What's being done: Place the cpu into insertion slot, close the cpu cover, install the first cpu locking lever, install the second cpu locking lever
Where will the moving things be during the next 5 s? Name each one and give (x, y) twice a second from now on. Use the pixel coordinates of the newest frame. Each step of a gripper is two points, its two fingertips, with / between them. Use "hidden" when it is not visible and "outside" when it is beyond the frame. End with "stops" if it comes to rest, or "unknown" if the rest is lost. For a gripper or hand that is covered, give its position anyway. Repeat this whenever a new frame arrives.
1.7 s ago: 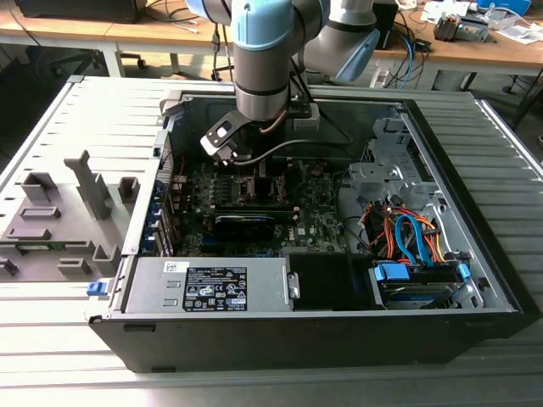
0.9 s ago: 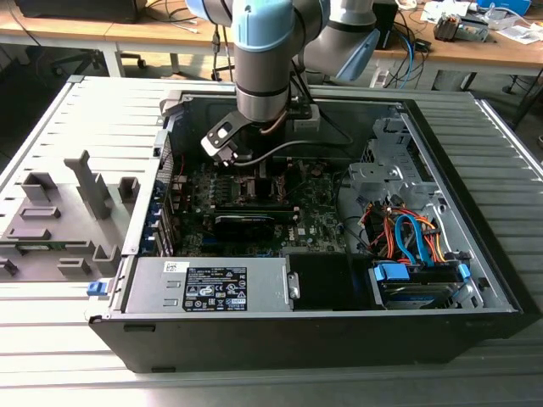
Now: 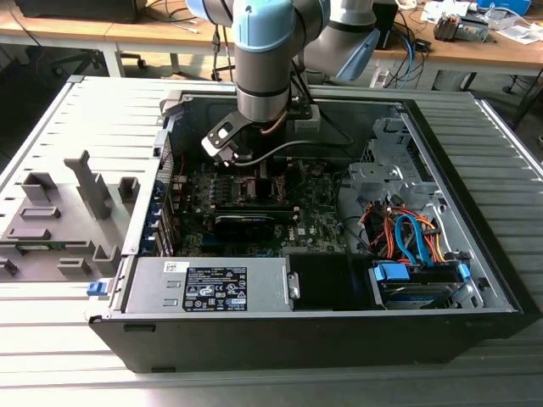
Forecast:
gripper: (263, 200)/(263, 183) (263, 200)/(263, 183) (263, 201)/(262, 181) (263, 199)/(263, 179) (263, 194)/(263, 174) (263, 191)/(263, 178) stops

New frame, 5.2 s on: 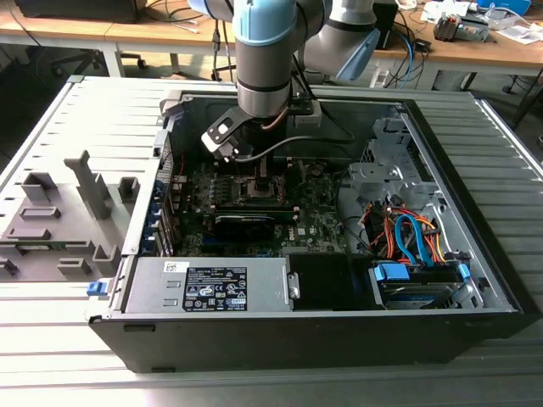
gripper: (262, 189)/(262, 189) (263, 183)/(263, 183) (263, 178)/(263, 178) (263, 177)/(263, 177) (263, 177)/(263, 177) (264, 177)/(264, 176) (264, 175)/(264, 175) (265, 172)/(265, 172) (267, 171)/(267, 171) (272, 171)/(272, 170) (278, 170)/(278, 170)

